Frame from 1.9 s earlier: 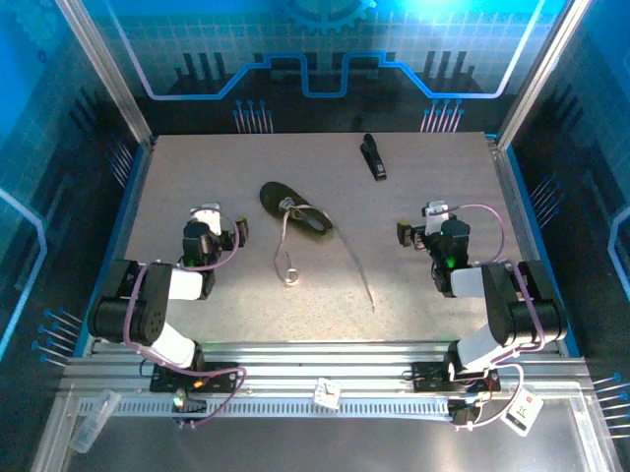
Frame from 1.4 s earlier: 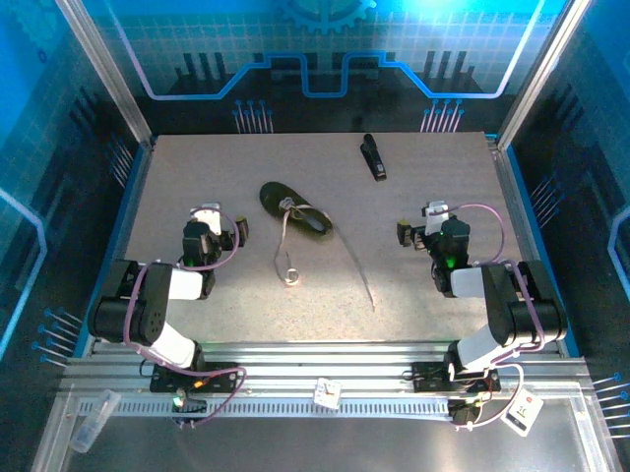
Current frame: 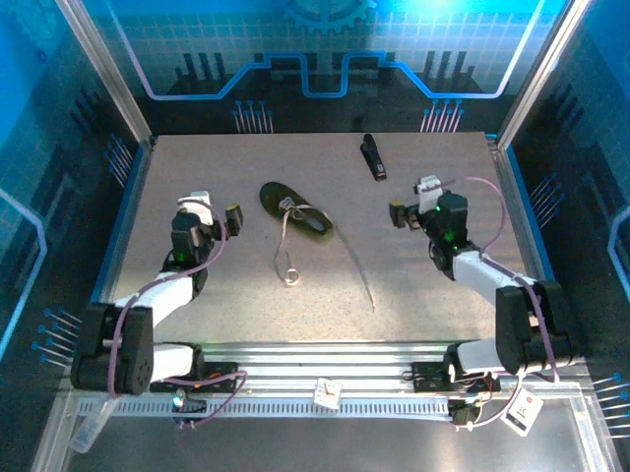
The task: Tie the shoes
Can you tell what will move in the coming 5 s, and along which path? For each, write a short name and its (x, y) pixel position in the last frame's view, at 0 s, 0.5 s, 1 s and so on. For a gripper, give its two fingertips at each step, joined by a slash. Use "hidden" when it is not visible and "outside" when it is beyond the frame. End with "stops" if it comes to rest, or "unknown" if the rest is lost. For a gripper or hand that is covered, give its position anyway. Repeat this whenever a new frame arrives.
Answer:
dark green shoe: (295, 208) (295, 209) (294, 215) (294, 235) (295, 240) stops
pale pink shoelace: (310, 241) (310, 241) (310, 245) (309, 253) (312, 256) (313, 257) (310, 247) (321, 238) (324, 233) (309, 216) (298, 216)
robot's left gripper: (198, 207)/(233, 206) (231, 205)/(250, 198) (270, 224)/(282, 218) (271, 230)/(285, 223) (244, 256)/(262, 250) (270, 290)/(279, 288) (238, 238)/(238, 238) (305, 193)/(305, 193) (305, 195)/(320, 196) (248, 215)/(267, 213) (229, 247)/(248, 242)
robot's right gripper: (396, 202)/(430, 193) (312, 202)/(330, 189) (309, 239)/(320, 233) (299, 265)/(314, 262) (329, 251)/(349, 248) (364, 277)/(377, 274) (379, 275)/(379, 274) (373, 258)/(373, 258) (385, 255)/(385, 255) (338, 185)/(338, 185) (266, 209)/(277, 206)

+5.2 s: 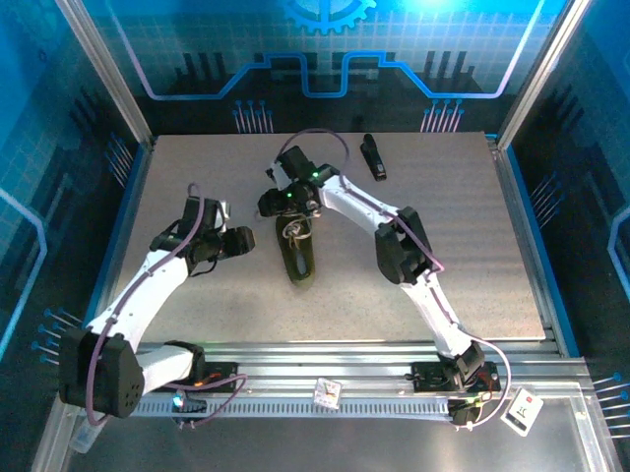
dark green shoe: (295, 242) (295, 242) (295, 242) (295, 242) (295, 242) (296, 243) (299, 247) (302, 252) stops
pale pink shoelace: (294, 217) (292, 217) (292, 217) (292, 218) (289, 221) (288, 226) (291, 232) (294, 239) stops
robot's left gripper: (230, 245)/(249, 240) (245, 202)/(261, 201) (261, 185)/(274, 186) (268, 193)/(279, 194) (264, 208)/(264, 208) (251, 219)/(251, 219) (270, 254)/(270, 254) (275, 258)/(275, 258) (277, 252)/(277, 252) (282, 249)/(282, 249) (287, 247)/(287, 247)
robot's right gripper: (262, 212)/(276, 210) (299, 183)/(312, 182) (321, 225)/(333, 224) (315, 234)/(327, 232) (313, 261)/(327, 257) (311, 271)/(314, 270) (329, 275)/(337, 272) (322, 258)/(328, 257) (304, 246)/(309, 245) (301, 243)/(306, 242) (302, 239)/(308, 238)

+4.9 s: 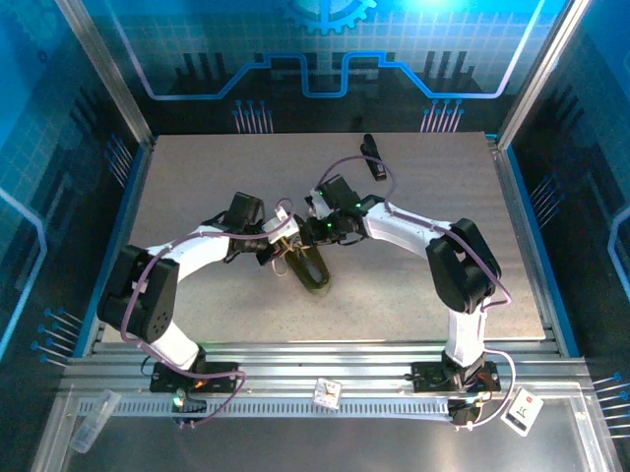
robot's right gripper: (303, 240)/(309, 239) (294, 238)/(300, 238) (286, 235)/(294, 234) (296, 231)/(305, 232) (302, 238)/(309, 239) (301, 235)/(306, 236) (302, 233)/(310, 235) (305, 234)/(311, 235) (303, 239)/(308, 240) (302, 242)/(306, 243) (301, 241)/(301, 241)

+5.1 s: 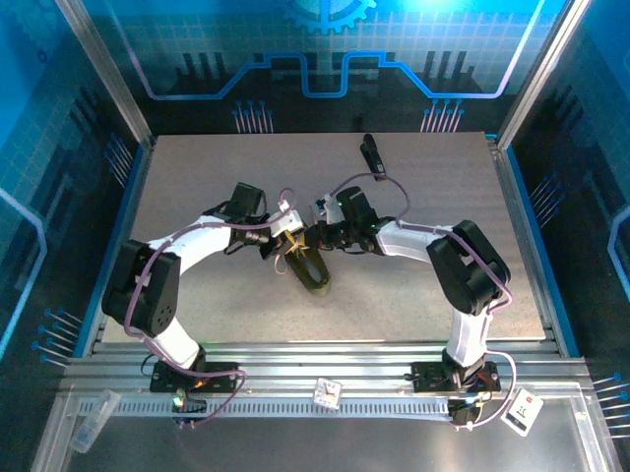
robot's left gripper: (293, 244)/(293, 245) (290, 233)/(293, 239) (296, 228)/(302, 239) (307, 235)/(307, 235) (298, 238)/(298, 238) (295, 238)/(295, 238) (279, 231)/(279, 231) (242, 219)/(242, 219) (190, 259)/(190, 259) (184, 274)/(184, 274) (163, 282)/(163, 282)
robot's right gripper: (302, 242)/(302, 242) (312, 243)/(312, 243) (318, 227)/(318, 227) (316, 231)/(319, 230) (327, 225)/(340, 226) (321, 230)/(328, 230) (342, 235)/(343, 235) (361, 221)/(361, 221) (377, 215)/(377, 215) (400, 202)/(400, 202) (406, 207)/(406, 207)

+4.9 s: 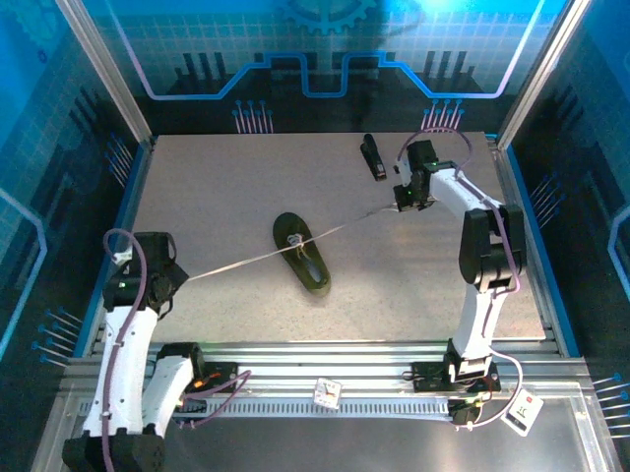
pale pink shoelace: (297, 246) (285, 254) (281, 258) (282, 260) (282, 260) (282, 253) (286, 250) (292, 248) (298, 245) (299, 246) (298, 253)
robot's left gripper: (165, 281)/(165, 281) (158, 287)/(158, 287) (169, 283)/(169, 283) (172, 276)/(172, 276) (173, 276)/(173, 276) (172, 275)/(172, 275) (167, 274)/(167, 274) (168, 274)/(168, 274) (164, 277)/(164, 277) (177, 275)/(177, 275) (177, 276)/(195, 264)
robot's right gripper: (406, 203)/(406, 203) (425, 210)/(425, 210) (373, 211)/(379, 208) (300, 261)/(309, 246) (292, 275)/(301, 256) (311, 252)/(311, 251) (329, 233)/(329, 233) (356, 227)/(356, 227) (359, 230)/(359, 230) (358, 235)/(358, 235) (350, 247)/(351, 247)

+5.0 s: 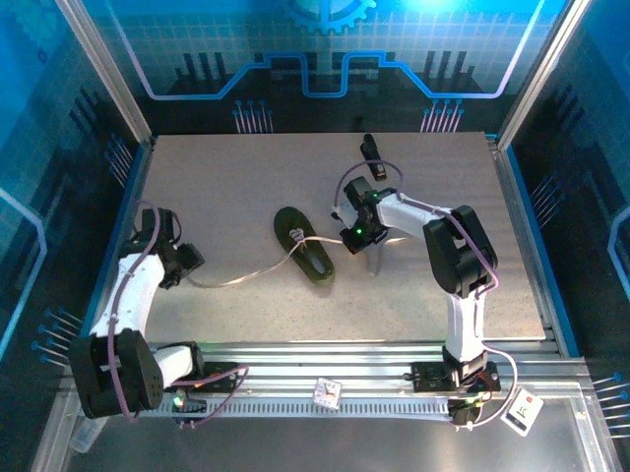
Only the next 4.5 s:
robot's left gripper: (177, 276)/(195, 263) (245, 250)/(263, 258) (259, 262)/(272, 273) (262, 263)/(262, 263) (274, 237)/(274, 237) (291, 223)/(291, 223) (295, 228)/(295, 228) (296, 222)/(296, 222) (292, 224)/(292, 224) (276, 224)/(286, 231)
robot's right gripper: (350, 248)/(350, 248) (345, 254)/(352, 250) (349, 260)/(357, 256) (345, 266)/(352, 262) (335, 285)/(341, 282) (329, 272)/(339, 268) (311, 252)/(322, 240) (291, 246)/(298, 233) (290, 236)/(291, 236) (290, 237)/(290, 237)

